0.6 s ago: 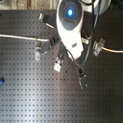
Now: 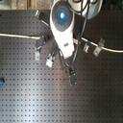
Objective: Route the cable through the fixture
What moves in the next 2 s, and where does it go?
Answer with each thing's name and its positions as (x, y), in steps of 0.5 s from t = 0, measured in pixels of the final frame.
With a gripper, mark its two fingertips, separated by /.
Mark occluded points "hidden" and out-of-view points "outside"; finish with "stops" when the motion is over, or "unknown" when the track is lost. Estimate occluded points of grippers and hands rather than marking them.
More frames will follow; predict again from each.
robot's right gripper: (63, 37)/(62, 36) (63, 37)/(62, 36) (62, 37)/(61, 35) (61, 37)/(61, 35) (60, 36)/(60, 35)

